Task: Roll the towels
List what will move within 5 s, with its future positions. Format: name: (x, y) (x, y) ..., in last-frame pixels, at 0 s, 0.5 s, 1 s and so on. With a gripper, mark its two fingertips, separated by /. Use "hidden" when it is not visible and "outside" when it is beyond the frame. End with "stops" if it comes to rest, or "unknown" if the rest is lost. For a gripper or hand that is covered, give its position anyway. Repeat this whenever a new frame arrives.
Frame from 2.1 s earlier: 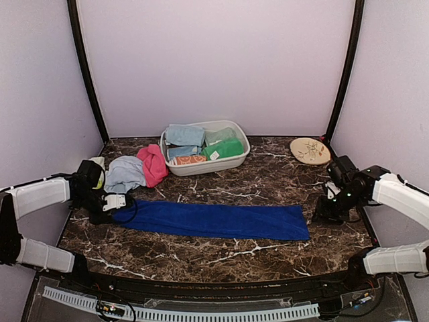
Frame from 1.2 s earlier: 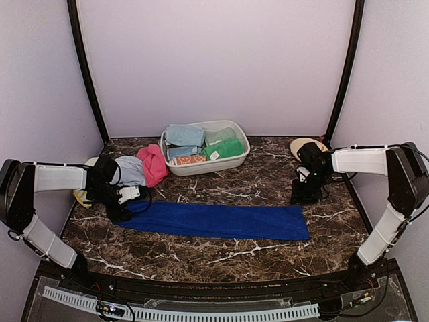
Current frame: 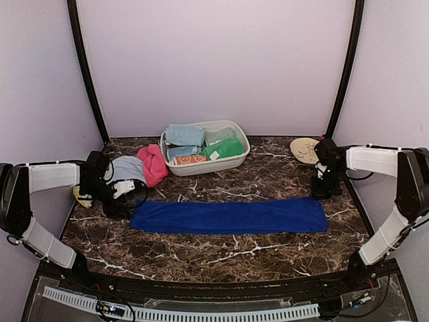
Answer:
dark blue towel: (231, 217) (234, 214) (228, 212) (216, 211) (204, 211) (200, 213) (196, 214) (193, 213) (193, 214) (194, 216) (202, 224)
robot's left gripper: (127, 202)/(129, 216) (136, 211)/(138, 224) (127, 201)/(130, 213) (126, 201)/(129, 213) (123, 200)/(127, 212) (120, 200)/(124, 211) (120, 199)/(124, 212) (130, 190)/(133, 203) (153, 207)/(154, 217) (147, 209)/(148, 220) (159, 188)/(160, 202)
robot's right gripper: (318, 198)/(318, 198) (318, 181)/(318, 181) (267, 178)/(267, 178) (217, 178)/(217, 178) (179, 182)/(179, 182) (165, 192)/(165, 192) (155, 199)/(155, 199) (170, 179)/(179, 186) (219, 192)/(224, 193) (234, 208)/(237, 208) (239, 235)/(243, 235)

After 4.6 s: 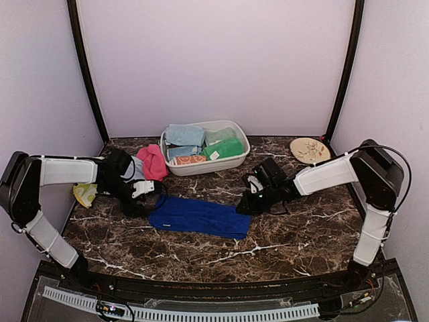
dark blue towel: (200, 217) (203, 226) (207, 236) (208, 238) (211, 233) (217, 223) (220, 216) (220, 216) (219, 214) stops
robot's left gripper: (146, 201)/(147, 215) (159, 202)/(160, 213) (163, 194)/(164, 206) (135, 171)/(140, 187) (115, 154)/(126, 175) (128, 163)/(136, 185) (183, 222)/(173, 248) (211, 241)/(204, 259) (207, 246)/(206, 249) (202, 243)/(202, 243) (202, 243)/(202, 244)
robot's right gripper: (237, 211)/(240, 212) (239, 242)/(244, 242) (234, 259)/(240, 256) (196, 214)/(201, 211) (184, 220)/(187, 219) (214, 195)/(218, 195) (220, 185)/(230, 186) (263, 173)/(287, 170) (246, 217)/(265, 195) (236, 272)/(243, 241) (224, 258)/(227, 238)

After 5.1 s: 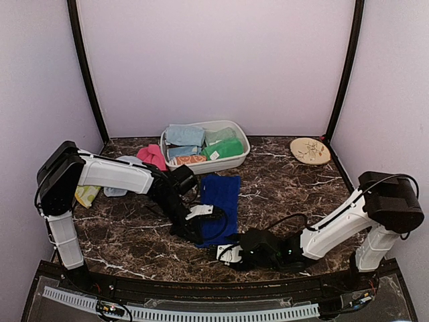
robot's left gripper: (201, 242)/(201, 243) (193, 230)/(192, 237) (197, 233)/(193, 242) (211, 232)/(207, 241) (209, 234)/(204, 246) (209, 233)/(205, 245) (204, 220)/(197, 247) (212, 225)/(203, 248) (209, 235)/(202, 251) (210, 232)/(203, 248) (211, 234)/(211, 235)
robot's right gripper: (223, 254)/(225, 238) (223, 245)/(223, 245) (223, 241)/(223, 241) (225, 242)/(225, 242) (226, 242)/(226, 242) (227, 242)/(227, 242) (227, 241)/(227, 241) (228, 241)/(228, 241) (228, 241)/(228, 241) (228, 241)/(228, 241) (229, 236)/(231, 236)

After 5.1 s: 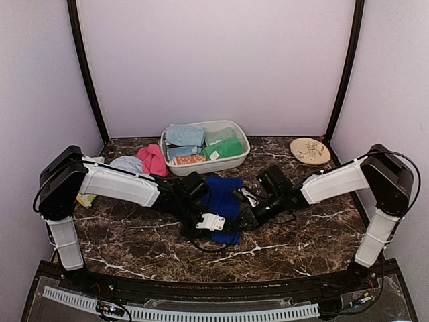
dark blue towel: (221, 210) (215, 214) (212, 215) (211, 215) (211, 214) (212, 212) (211, 213) (212, 212) (210, 214) (205, 220) (204, 222)
robot's left gripper: (210, 234)/(210, 235) (204, 240)/(204, 241) (202, 241)/(202, 242) (201, 242)/(201, 242) (196, 234)/(194, 238) (180, 211)/(178, 223) (202, 226)/(198, 240) (202, 235)/(202, 235) (200, 231)/(200, 231) (195, 244)/(194, 244) (194, 242)/(194, 243)
robot's right gripper: (231, 230)/(235, 228) (265, 187)/(285, 180) (235, 256)/(242, 228) (212, 250)/(213, 235) (213, 242)/(213, 241) (217, 229)/(218, 229) (211, 234)/(212, 234) (212, 232)/(212, 232) (220, 222)/(226, 218) (246, 212)/(266, 193) (224, 256)/(227, 227)

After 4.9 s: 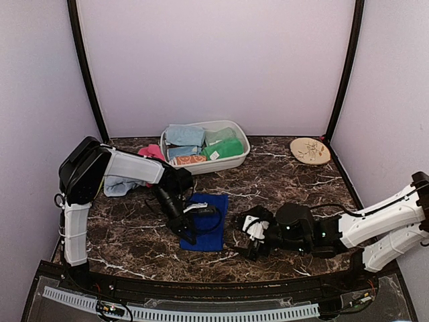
dark blue towel: (204, 222) (204, 222) (203, 222) (202, 219) (202, 216) (203, 215) (204, 214) (204, 213) (201, 219) (198, 223) (198, 222)
robot's left gripper: (194, 243)/(194, 243) (194, 242)/(194, 242) (193, 241)/(193, 241) (193, 237)/(192, 239) (170, 216)/(170, 221) (192, 226)/(188, 239) (195, 227)/(195, 232) (195, 226)/(195, 227) (190, 237)/(190, 238) stops
robot's right gripper: (231, 245)/(241, 215) (207, 259)/(204, 240) (205, 250)/(203, 238) (205, 246)/(205, 238) (204, 236)/(204, 235) (204, 232)/(205, 232) (206, 230)/(206, 230) (211, 223)/(219, 219) (263, 167)/(284, 165) (225, 245)/(233, 218) (202, 253)/(201, 236)

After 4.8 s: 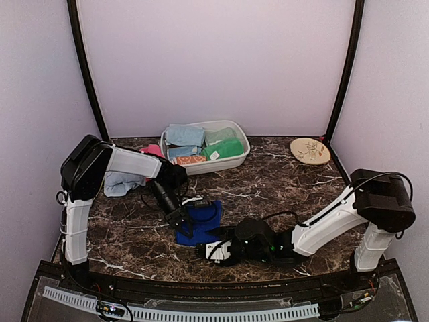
dark blue towel: (198, 223) (197, 221) (195, 220) (195, 219) (196, 219) (198, 220) (200, 227) (198, 234) (198, 234) (198, 234) (196, 231)
robot's left gripper: (191, 237)/(191, 238) (191, 236)/(191, 237) (170, 215)/(170, 219) (165, 211)/(165, 220) (187, 218)/(185, 233) (189, 222)/(189, 225) (188, 233)/(187, 235) (189, 238)/(188, 240) (189, 239)/(189, 240) (189, 238)/(189, 241) (179, 223)/(179, 228)
robot's right gripper: (205, 252)/(205, 233) (198, 244)/(198, 231) (196, 232)/(196, 230) (196, 226)/(196, 225) (198, 225)/(198, 225) (199, 222)/(201, 222) (222, 212)/(231, 205) (233, 199)/(254, 180) (205, 260)/(204, 237) (198, 252)/(196, 236) (196, 238)/(197, 231)

